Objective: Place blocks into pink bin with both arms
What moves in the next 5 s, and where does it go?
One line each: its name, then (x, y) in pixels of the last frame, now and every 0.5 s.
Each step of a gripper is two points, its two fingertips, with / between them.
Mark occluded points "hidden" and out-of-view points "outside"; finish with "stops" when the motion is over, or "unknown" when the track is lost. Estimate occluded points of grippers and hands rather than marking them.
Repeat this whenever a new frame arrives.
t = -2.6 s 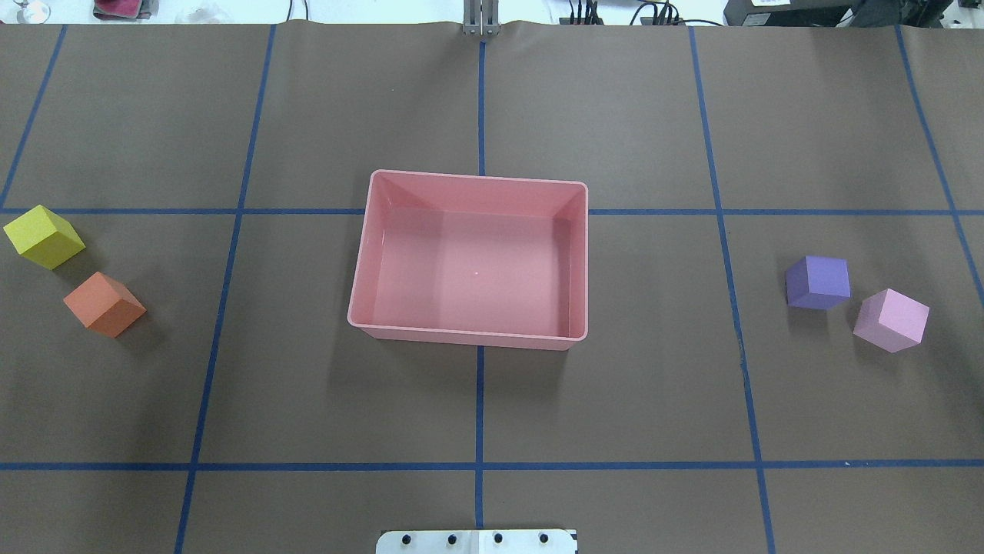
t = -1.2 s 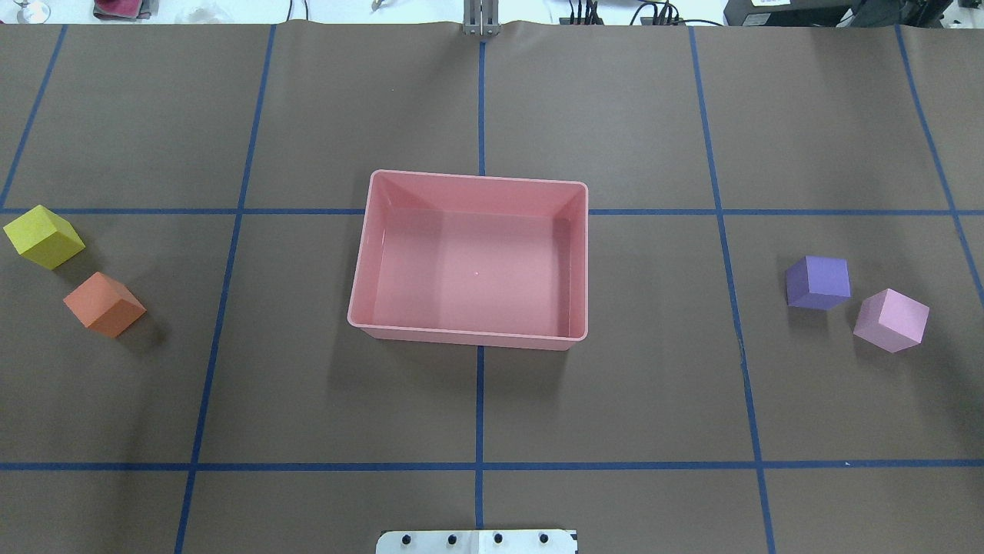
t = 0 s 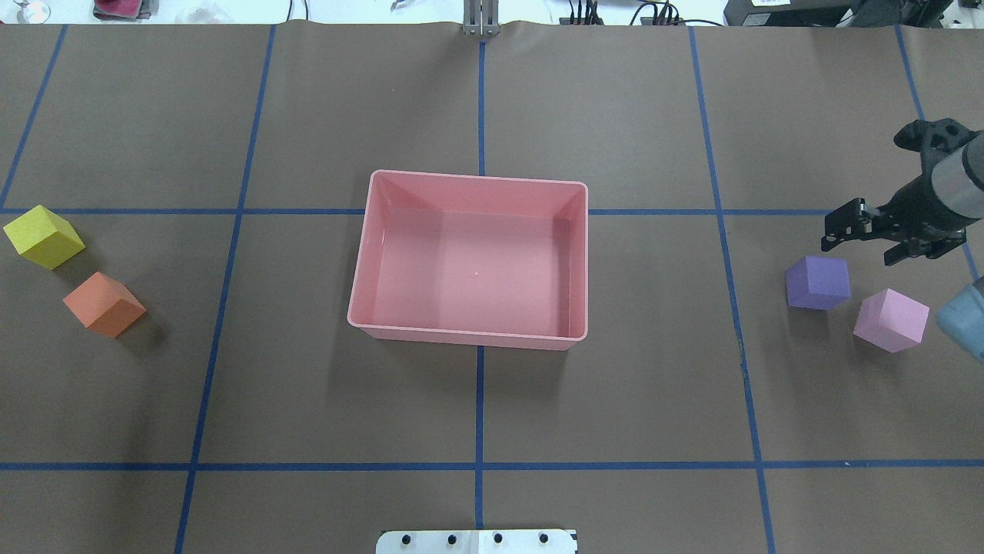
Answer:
purple block: (818, 283) (818, 283) (817, 283) (815, 283) (770, 251) (669, 223) (580, 234) (528, 270) (518, 285) (512, 279) (512, 275)
robot's left gripper: outside outside outside outside outside (6, 250)/(53, 263) (57, 260)/(102, 281) (79, 273)/(123, 298) (83, 281)/(125, 311) (78, 285)/(118, 318) (84, 294)/(119, 323)
robot's right gripper: (826, 246)/(885, 259) (804, 267)/(858, 279) (798, 276)/(851, 288) (798, 280)/(841, 289) (763, 253)/(798, 263) (650, 199)/(688, 214) (534, 225)/(572, 243) (503, 259)/(540, 276) (497, 270)/(540, 287) (493, 264)/(550, 287) (538, 215)/(595, 238)

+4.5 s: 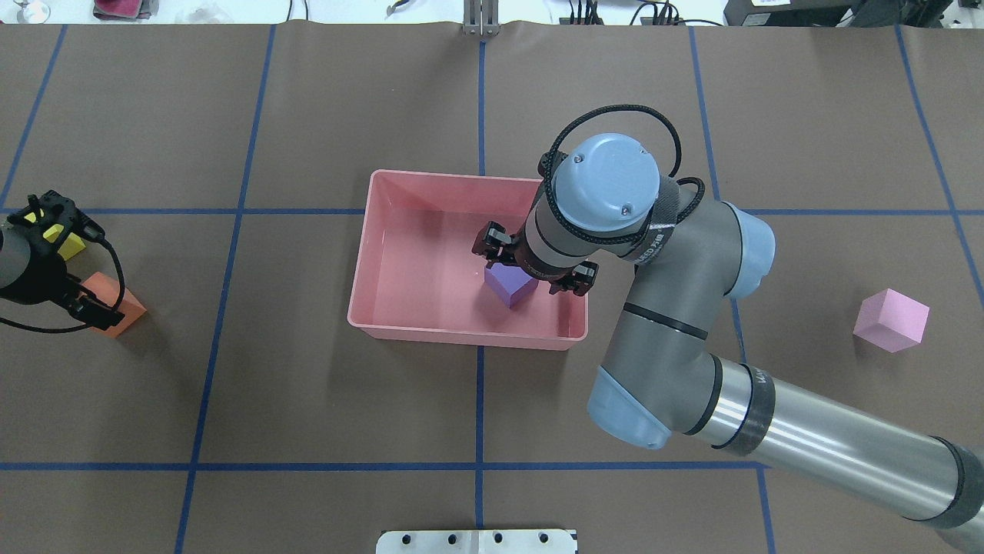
orange block: (105, 305) (107, 305) (142, 310) (254, 263) (351, 264) (402, 268) (407, 283) (410, 294) (413, 302) (420, 307) (426, 309)
light pink block: (892, 320) (892, 320) (892, 320) (892, 320) (892, 320) (892, 320) (892, 320) (892, 320) (892, 320) (888, 317) (832, 306)
robot's left gripper: (78, 286)/(118, 319) (85, 295)/(119, 323) (115, 307)/(146, 324) (228, 266)/(270, 266) (336, 264)/(383, 261) (380, 269)/(427, 268) (388, 285)/(432, 284) (391, 293)/(435, 294) (394, 300)/(437, 301) (384, 294)/(448, 296) (323, 261)/(389, 268)
robot's right gripper: (493, 262)/(551, 285) (546, 211)/(604, 234) (685, 191)/(745, 209) (832, 220)/(895, 231) (887, 263)/(952, 277) (886, 273)/(949, 293) (869, 286)/(930, 308) (877, 300)/(938, 322) (872, 315)/(933, 335) (872, 323)/(929, 342) (828, 288)/(866, 302)

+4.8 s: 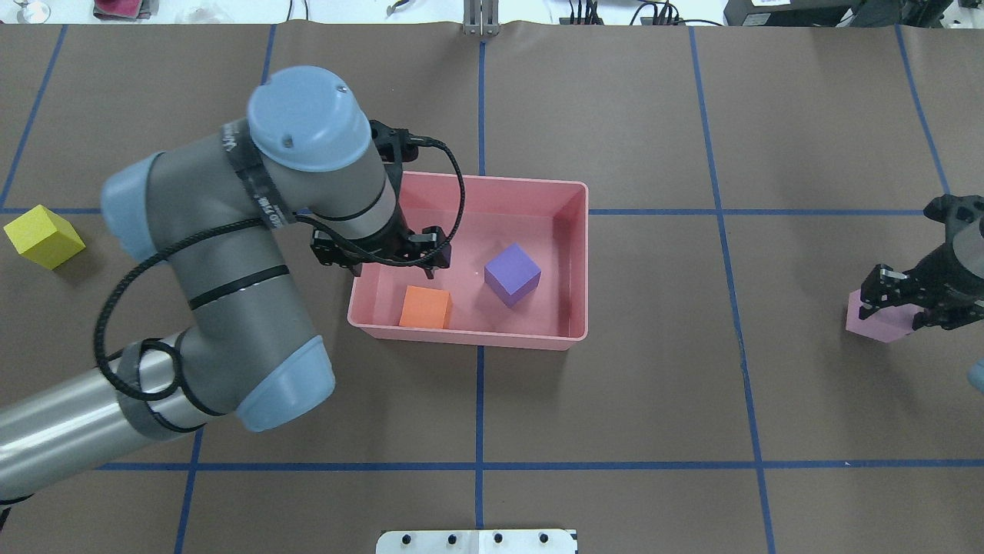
light pink block: (883, 314) (745, 292) (608, 270) (530, 273) (506, 297) (483, 320) stops
yellow block: (45, 237) (45, 237) (45, 237) (45, 237) (45, 237) (45, 237) (45, 237) (45, 237) (45, 237) (67, 237) (196, 233)
robot's left gripper: (364, 272)/(430, 276) (219, 232)/(284, 248) (65, 161)/(125, 187) outside/(39, 158) outside/(22, 165) outside/(5, 192) outside/(30, 215) (17, 206)/(54, 237) (31, 217)/(65, 249) (61, 221)/(83, 240) (174, 207)/(205, 210)
robot's right gripper: (861, 316)/(901, 329) (740, 215)/(778, 233) (588, 212)/(625, 235) (484, 278)/(519, 303) (468, 311)/(502, 334) (465, 315)/(499, 337) (455, 271)/(507, 308) (486, 201)/(540, 246) (527, 175)/(581, 220) (589, 154)/(646, 198) (669, 147)/(728, 183)

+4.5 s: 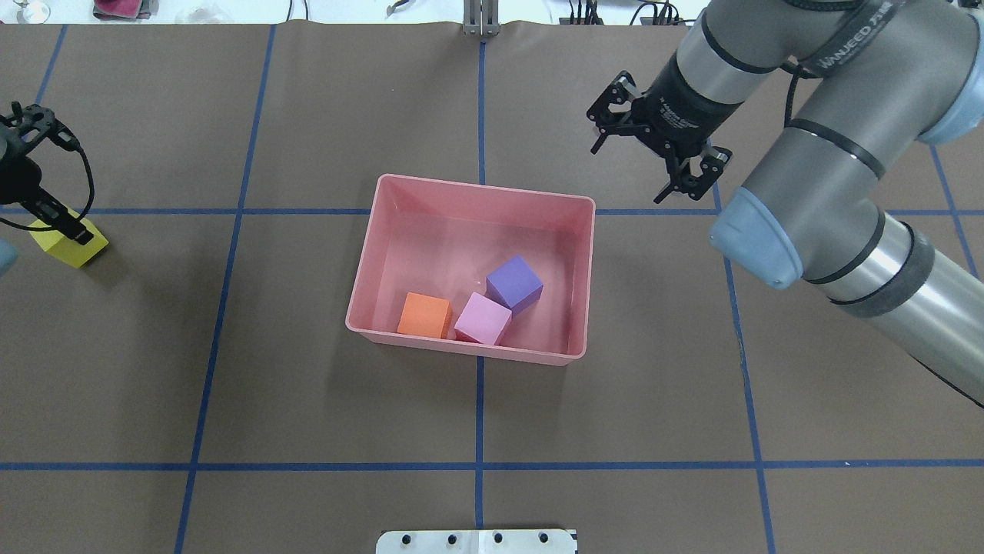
yellow block: (69, 237) (207, 233) (345, 228) (418, 229) (432, 236) (446, 242) stops
robot's left gripper: (66, 220)/(88, 239) (187, 206)/(219, 208) (354, 200)/(391, 192) (411, 237)/(448, 233) (421, 235)/(457, 232) (422, 238)/(461, 235) (406, 220)/(465, 215) (260, 218)/(318, 220) (28, 204)/(84, 225) outside outside
robot's right gripper: (596, 153)/(653, 197) (674, 147)/(733, 183) (710, 161)/(771, 186) (713, 165)/(774, 189) (713, 166)/(774, 189) (713, 166)/(774, 189) (722, 155)/(783, 179) (813, 149)/(878, 166) (945, 176)/outside outside outside

